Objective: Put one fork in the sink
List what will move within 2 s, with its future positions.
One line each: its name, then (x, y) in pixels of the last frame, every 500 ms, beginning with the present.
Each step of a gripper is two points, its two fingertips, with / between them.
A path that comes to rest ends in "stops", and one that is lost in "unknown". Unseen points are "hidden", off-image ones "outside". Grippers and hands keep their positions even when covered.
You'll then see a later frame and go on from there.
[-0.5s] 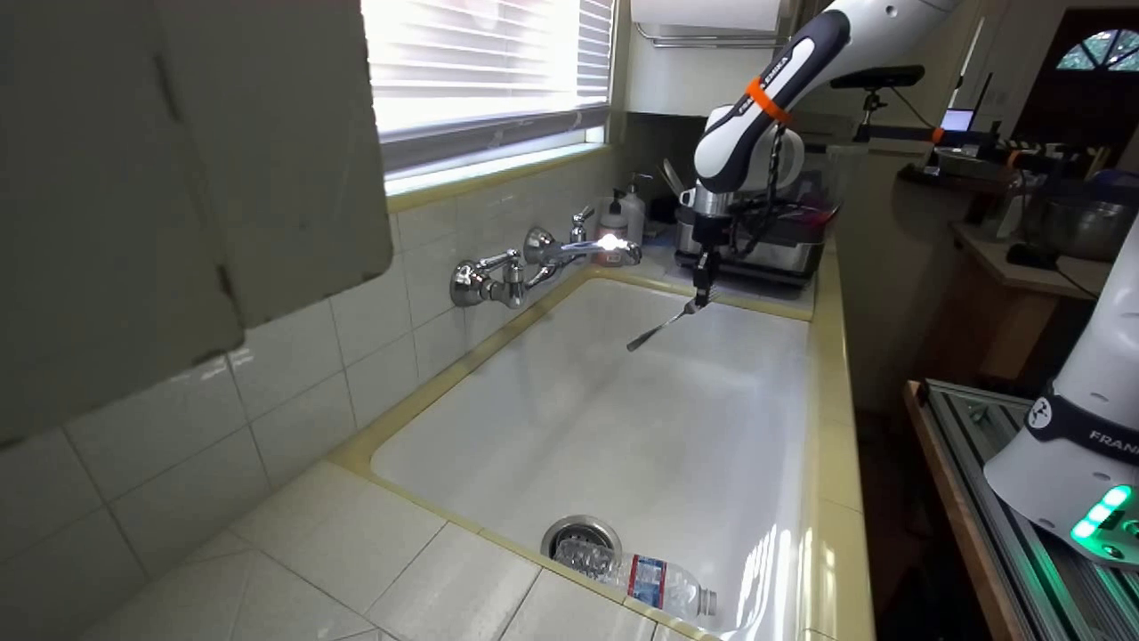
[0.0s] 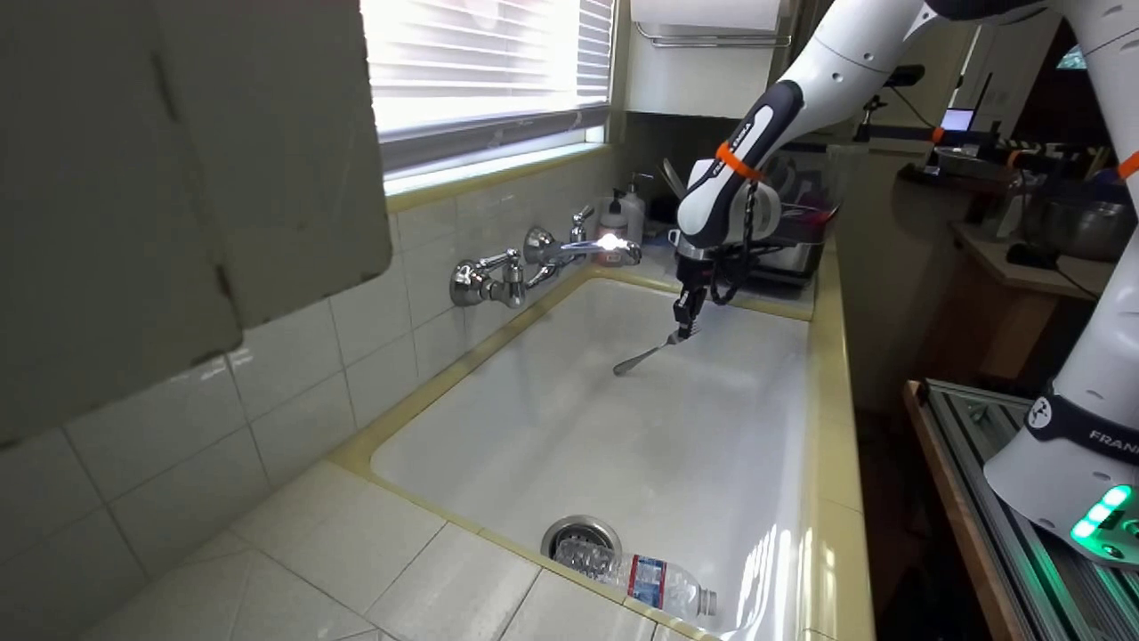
gripper: (685, 336)/(685, 337) (674, 338)/(673, 339) (674, 334)/(670, 337) (676, 318)/(663, 331) (689, 299)/(670, 316)

